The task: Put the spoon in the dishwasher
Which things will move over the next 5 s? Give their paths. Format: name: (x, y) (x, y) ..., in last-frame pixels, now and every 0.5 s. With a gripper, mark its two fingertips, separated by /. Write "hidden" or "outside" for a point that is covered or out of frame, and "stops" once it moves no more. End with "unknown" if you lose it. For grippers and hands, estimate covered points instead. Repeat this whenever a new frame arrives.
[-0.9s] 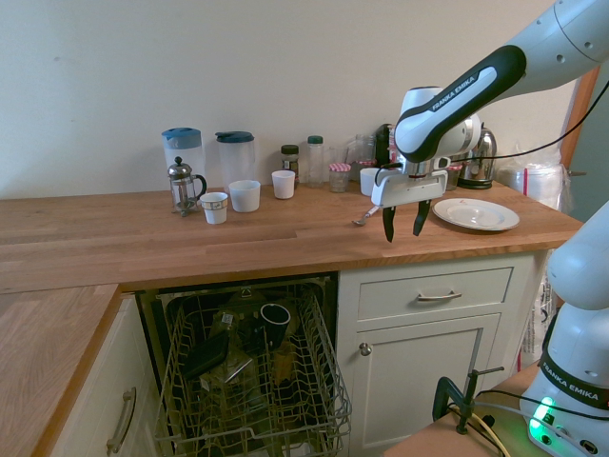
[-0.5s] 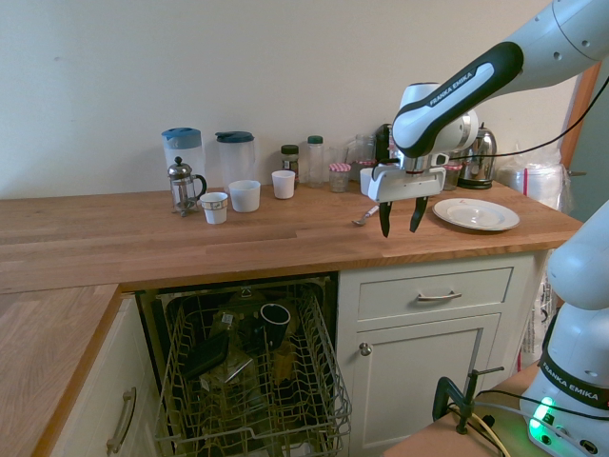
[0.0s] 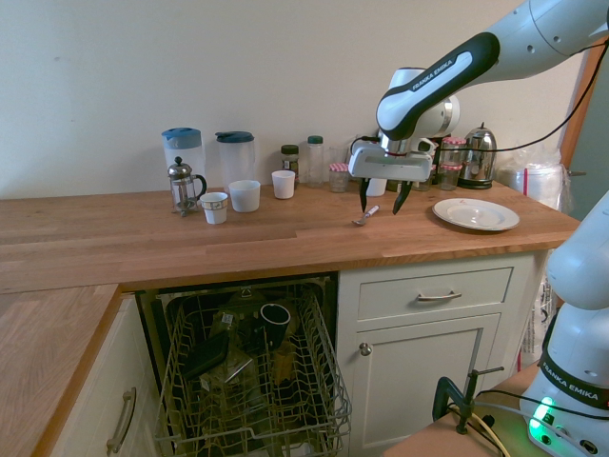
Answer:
metal spoon with white handle: (365, 216) (365, 216) (365, 216) (365, 216) (365, 216) (365, 216) (365, 216) (365, 217) (347, 207) (322, 222) (310, 265)
gripper: (395, 212)/(366, 211) (390, 215)/(362, 209) (380, 212)/(355, 206) (378, 216)/(354, 211) (377, 219)/(353, 215) (375, 219)/(354, 215) (372, 218)/(359, 216) (368, 217)/(363, 216) (361, 201)/(360, 201) (322, 218)/(321, 217) (312, 268)/(310, 268)

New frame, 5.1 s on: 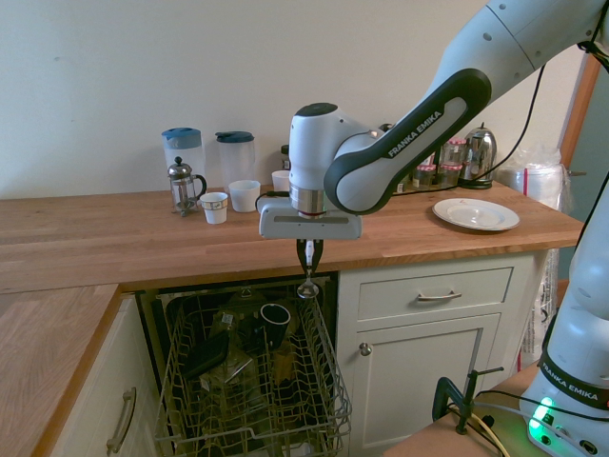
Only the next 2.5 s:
metal spoon with white handle: (308, 271) (308, 309) (307, 342) (308, 369) (308, 369) (316, 398)
gripper: (311, 271)/(309, 271) (310, 304)/(309, 304) (309, 343)/(307, 343) (311, 366)/(309, 366) (310, 366)/(309, 366) (315, 359)/(302, 361)

